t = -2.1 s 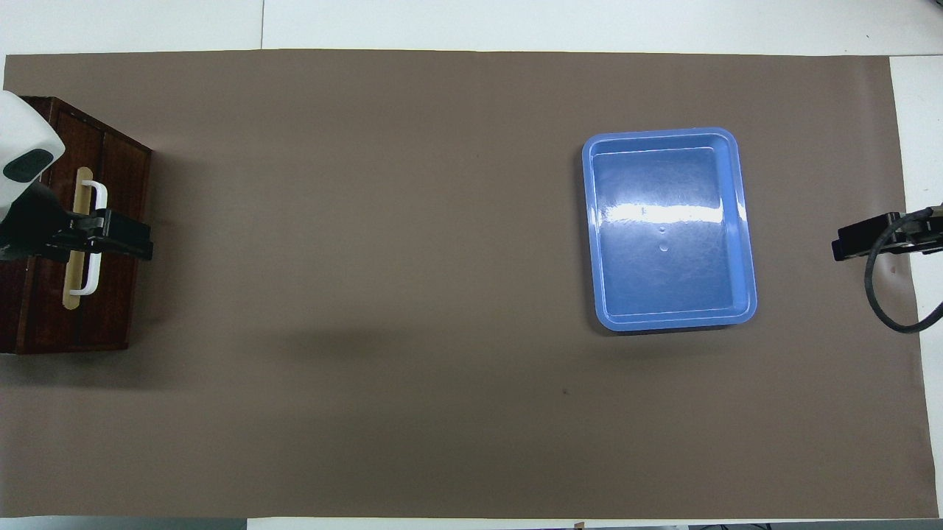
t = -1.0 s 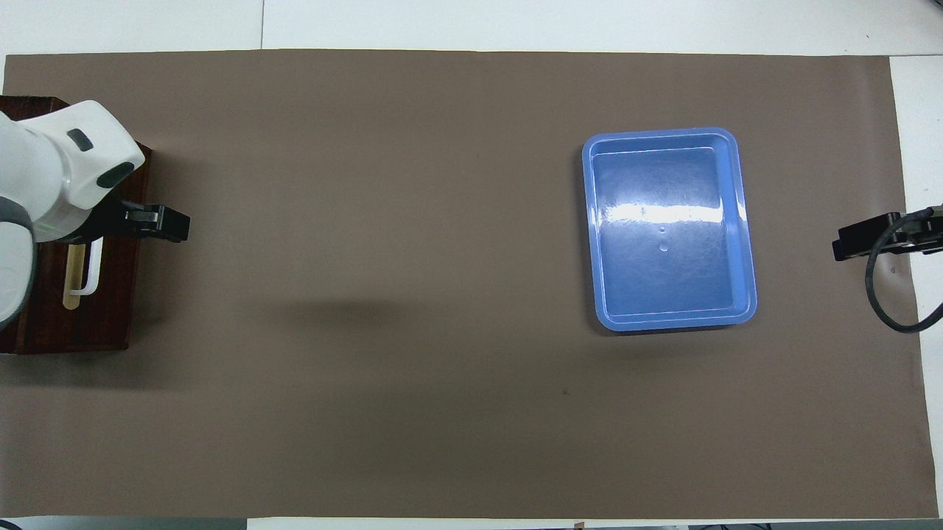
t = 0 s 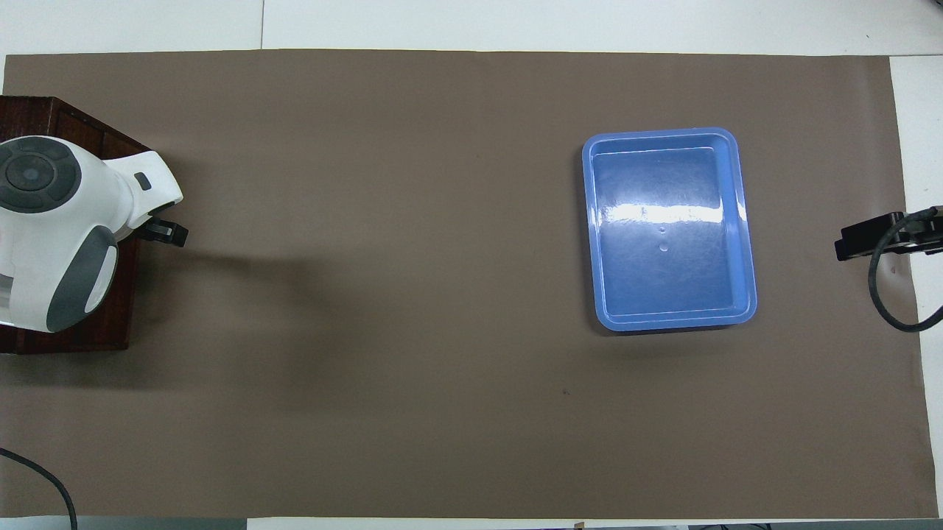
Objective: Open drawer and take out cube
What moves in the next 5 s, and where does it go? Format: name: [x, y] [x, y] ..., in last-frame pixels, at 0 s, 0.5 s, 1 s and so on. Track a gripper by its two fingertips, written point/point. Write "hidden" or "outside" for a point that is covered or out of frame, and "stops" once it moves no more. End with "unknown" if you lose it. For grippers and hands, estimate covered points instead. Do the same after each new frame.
wooden drawer with white handle: [53, 231] [53, 231] [53, 231] [65, 231] [93, 232] [108, 233] stops
robot's left gripper: [165, 233]/[101, 216] [161, 235]/[96, 215] [154, 234]/[88, 214] [181, 232]/[116, 216] [246, 227]/[183, 222] [260, 228]/[198, 225] [266, 215]/[203, 218] [167, 179]/[99, 210] [109, 204]/[73, 264] [91, 233]/[69, 295] [111, 233]/[102, 293]
robot's right gripper: [926, 244]/[844, 249] [926, 244]/[844, 249] [926, 244]/[844, 249] [926, 244]/[844, 249] [926, 244]/[844, 249] [926, 244]/[844, 249] [926, 244]/[844, 250] [926, 244]/[844, 250] [923, 247]/[841, 253] [913, 261]/[832, 261] [868, 286]/[791, 271]

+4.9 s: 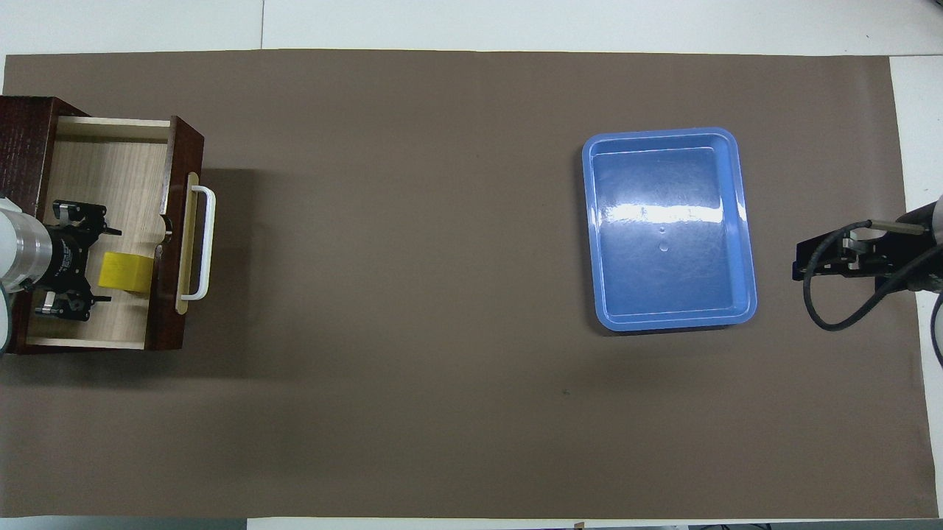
yellow cube: [127, 272] [127, 272] [105, 248] [195, 232] [359, 276] [404, 280] [417, 275] stops
robot's left gripper: [110, 232]/[101, 293] [122, 242]/[114, 289] [97, 226]/[91, 263] [189, 199]/[187, 238] [356, 258]/[358, 296] [390, 261]/[397, 297] [402, 261]/[410, 297] stops
robot's right gripper: [876, 284]/[798, 271] [794, 302]/[727, 271] [681, 307]/[634, 256] [548, 307]/[523, 246] [482, 319]/[464, 256] [467, 311]/[455, 249] [446, 315]/[432, 254] [431, 321]/[416, 261] [433, 318]/[418, 259] [427, 305]/[418, 264] [426, 301]/[418, 266]

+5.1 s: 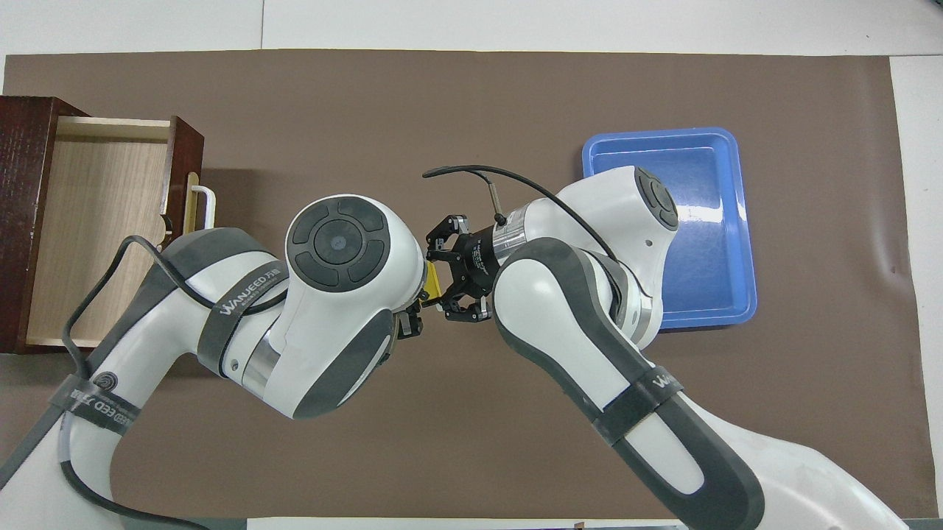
wooden drawer with white handle: [115, 233] [115, 233] [115, 233] [107, 231] [102, 230] [102, 229] [102, 228] [101, 228] [99, 230] [95, 230] [67, 231]
yellow cube: [418, 277] [418, 278] [512, 220] [615, 203] [657, 215] [660, 226] [662, 234] stops
robot's left gripper: [403, 264]/[412, 302] [338, 220]/[346, 283] [239, 204]/[236, 263] [183, 196]/[176, 254] [178, 195]/[170, 253] [173, 192]/[165, 251] [173, 192]/[165, 251] [173, 192]/[165, 251] [183, 190]/[167, 248] [173, 190]/[158, 248] [113, 191]/[94, 249]
robot's right gripper: [426, 301]/[418, 266] [428, 296]/[419, 262] [516, 240]/[511, 205] [617, 221]/[612, 190] [655, 233]/[652, 203] [657, 249]/[654, 220] [665, 257]/[658, 215] [668, 260]/[658, 210] [670, 252]/[659, 199] [695, 255]/[677, 193] [742, 252]/[691, 200]

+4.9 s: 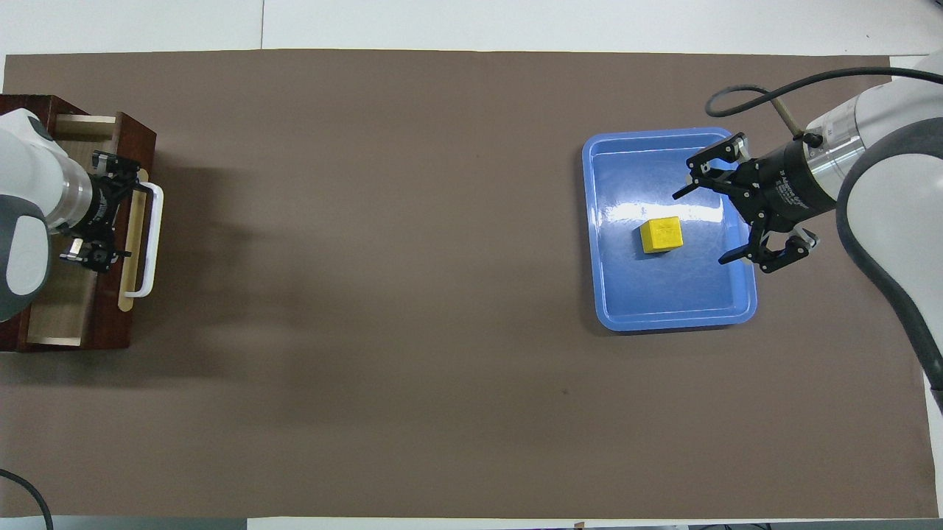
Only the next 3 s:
wooden drawer with white handle: [78, 231] [53, 231] stops
robot's left gripper: [137, 189]/[120, 248] [82, 197]/[59, 255] [141, 203]/[101, 259] [174, 230]/[105, 265] [182, 248]/[107, 260] [189, 245]/[114, 253] [183, 241]/[108, 246]
robot's right gripper: [721, 254]/[679, 196] [826, 241]/[751, 222] [890, 253]/[806, 259] [913, 246]/[831, 256] stops

